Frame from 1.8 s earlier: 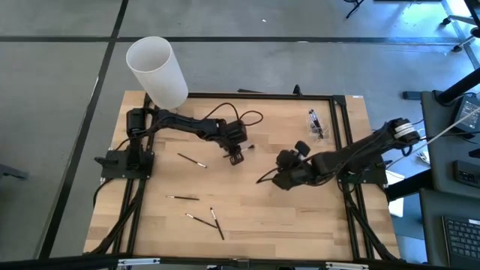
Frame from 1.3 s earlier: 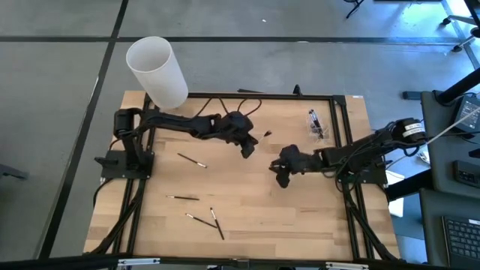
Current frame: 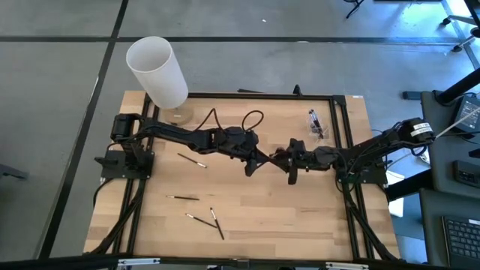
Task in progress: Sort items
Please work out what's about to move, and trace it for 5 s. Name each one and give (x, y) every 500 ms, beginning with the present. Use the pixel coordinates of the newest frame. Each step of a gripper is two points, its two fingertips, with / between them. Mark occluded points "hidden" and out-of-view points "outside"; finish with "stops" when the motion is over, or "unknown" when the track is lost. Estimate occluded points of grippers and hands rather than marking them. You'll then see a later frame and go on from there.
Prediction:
robot's left gripper: (268, 160)/(269, 160) (269, 163)/(269, 164) (268, 162)/(269, 166) (264, 164)/(265, 173) (255, 158)/(258, 167) (241, 160)/(245, 168) (242, 164)/(247, 172) stops
robot's right gripper: (269, 159)/(269, 155) (269, 159)/(270, 158) (270, 156)/(270, 155) (270, 153)/(271, 152) (274, 150)/(275, 149) (292, 139)/(292, 138) (315, 121)/(316, 120) (318, 123)/(319, 123) (319, 122)/(321, 121) (321, 126)/(323, 125) (319, 128)/(321, 127)

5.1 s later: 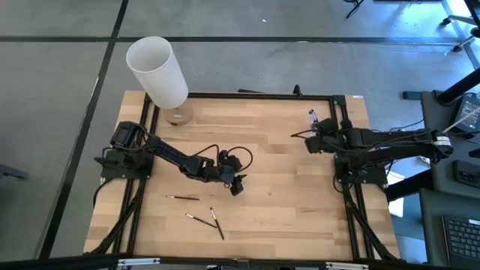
robot's left gripper: (243, 167)/(246, 175) (243, 166)/(247, 175) (243, 166)/(247, 174) (232, 171)/(234, 179) (204, 204)/(209, 211) (198, 194)/(204, 198) (196, 169)/(198, 175) (194, 158)/(192, 164) (190, 158)/(190, 161) (196, 156)/(197, 157) (234, 160)/(234, 160)
robot's right gripper: (319, 129)/(321, 128) (310, 128)/(314, 126) (302, 130)/(304, 128) (294, 141)/(294, 140) (276, 153)/(277, 152) (274, 158)/(274, 157) (275, 158)/(275, 157) (279, 158)/(279, 157) (279, 158)/(279, 157) (279, 158)/(279, 157) (267, 165)/(268, 163)

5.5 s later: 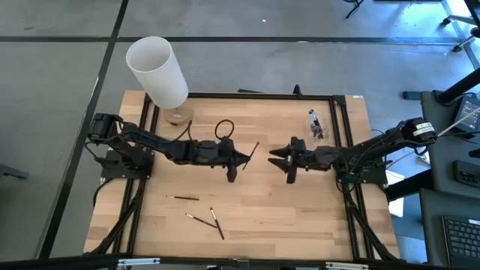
thin black makeup brush: (251, 156) (257, 160) (259, 164) (257, 165) (256, 167) hidden hidden (312, 111) (313, 114) hidden hidden
robot's left gripper: (250, 158)/(250, 158) (256, 162)/(256, 162) (258, 167)/(258, 167) (257, 169)/(257, 170) (256, 169)/(257, 171) (243, 162)/(245, 168) (231, 147)/(236, 154) (233, 142)/(236, 149) (233, 144)/(236, 151) (232, 142)/(236, 149) (205, 163)/(207, 171)
robot's right gripper: (268, 159)/(269, 152) (266, 158)/(266, 152) (261, 159)/(261, 153) (258, 161)/(258, 156) (255, 163)/(255, 162) (257, 148)/(258, 147) (299, 92)/(301, 91) (309, 91)/(311, 90) (308, 100)/(309, 99) (306, 101)/(311, 98) (284, 109)/(286, 106)

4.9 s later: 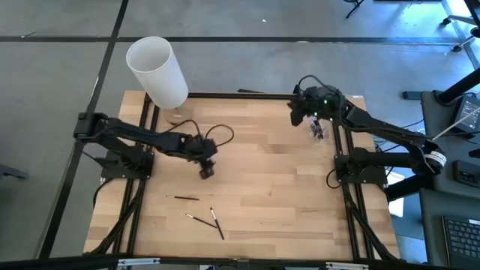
thin black makeup brush: (217, 224) (217, 224) (217, 224) (222, 217) (234, 201) (243, 187) (244, 182) (243, 180) (243, 178) hidden hidden
robot's left gripper: (213, 155)/(215, 163) (210, 188)/(211, 195) (215, 210)/(213, 218) (210, 210)/(208, 213) (223, 191)/(222, 191) (239, 176)/(238, 176) (238, 173)/(238, 173) (238, 172)/(238, 172) (239, 170)/(238, 172) (235, 162)/(237, 171) (225, 157)/(229, 164)
robot's right gripper: (288, 103)/(291, 100) (269, 128)/(270, 125) (268, 142)/(269, 139) (268, 141)/(269, 138) (269, 142)/(270, 138) (256, 167)/(255, 163) (244, 180)/(241, 174) (237, 181)/(236, 179) (236, 174)/(236, 174) (252, 139)/(253, 138) (293, 85)/(294, 84)

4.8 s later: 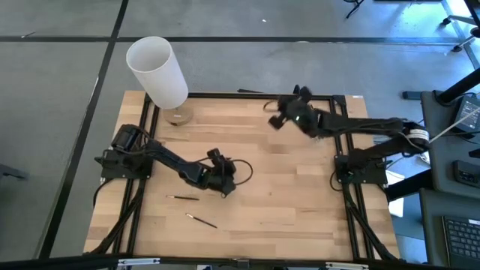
makeup brush with round head: hidden (317, 125) (315, 130) (313, 134) (314, 137) (316, 138) (316, 138) hidden hidden hidden hidden
thin black makeup brush: (313, 108) (313, 108) (314, 115) (315, 122) (319, 126) (323, 128) (323, 128) hidden hidden hidden hidden
clear cup holding brushes: (318, 127) (318, 127) (317, 129) (315, 130) (317, 134) stops
robot's left gripper: (231, 159)/(235, 167) (221, 157)/(225, 163) (221, 158)/(225, 163) (221, 158)/(226, 163) (221, 158)/(226, 163) (221, 158)/(226, 163) (221, 158)/(226, 163) (217, 161)/(221, 168) (176, 179)/(179, 185) (174, 188)/(174, 192) (173, 195)/(173, 199)
robot's right gripper: (278, 99)/(279, 98) (304, 84)/(306, 83) (308, 93)/(310, 92) (307, 96)/(310, 95) (308, 95)/(313, 93) (311, 99)/(316, 97) (316, 114)/(321, 112) (286, 119)/(288, 116) (280, 129)/(282, 125) stops

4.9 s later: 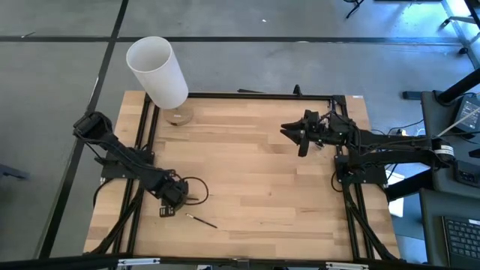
thin black makeup brush: (183, 198) (189, 193) (196, 188) (216, 181) (236, 177) (242, 173) (243, 169) (242, 165) (241, 157) hidden hidden
robot's left gripper: (174, 195)/(173, 200) (172, 194)/(172, 195) (185, 188)/(185, 189) (209, 173)/(209, 173) (232, 167)/(231, 167) (239, 161)/(239, 161) (239, 161)/(239, 161) (240, 159)/(239, 160) (238, 159)/(238, 165) (224, 161)/(228, 169) (227, 167)/(231, 174)
robot's right gripper: (280, 130)/(282, 126) (280, 130)/(282, 126) (279, 131)/(280, 127) (271, 142)/(272, 139) (261, 154)/(261, 150) (249, 169)/(248, 165) (241, 169)/(240, 164) (240, 166)/(240, 165) (242, 144)/(242, 144) (284, 106)/(285, 106) (323, 96)/(324, 96)

